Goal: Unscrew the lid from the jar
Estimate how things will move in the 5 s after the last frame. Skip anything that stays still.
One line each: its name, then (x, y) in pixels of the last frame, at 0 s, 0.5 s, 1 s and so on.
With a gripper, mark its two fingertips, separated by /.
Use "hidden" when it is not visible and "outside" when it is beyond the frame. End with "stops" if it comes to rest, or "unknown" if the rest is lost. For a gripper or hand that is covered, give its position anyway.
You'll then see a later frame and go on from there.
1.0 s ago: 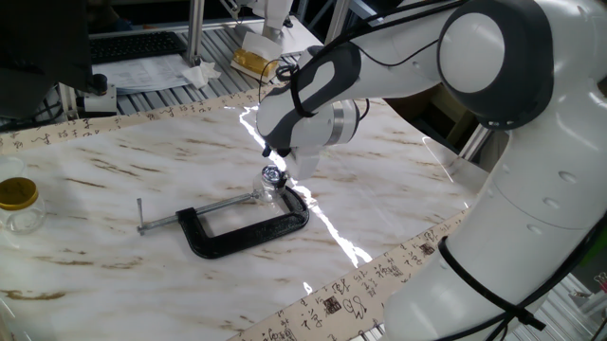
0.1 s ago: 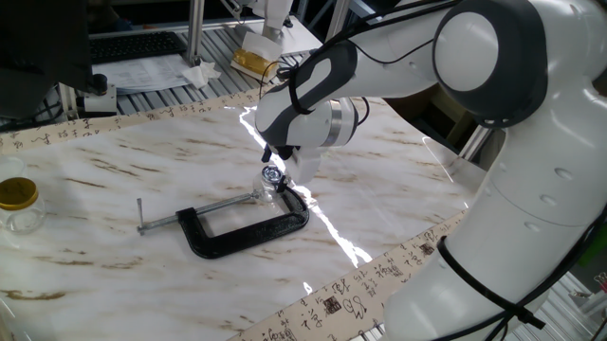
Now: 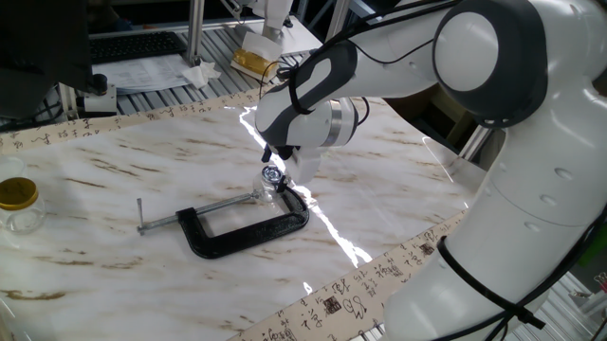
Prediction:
robot gripper: (265, 159)/(280, 191) (265, 159)/(280, 191) (265, 160)/(280, 191) (266, 163)/(279, 189) (266, 165)/(278, 188) (267, 168)/(277, 186) (266, 169)/(278, 185) (264, 170)/(281, 183) (263, 171)/(282, 181) stops

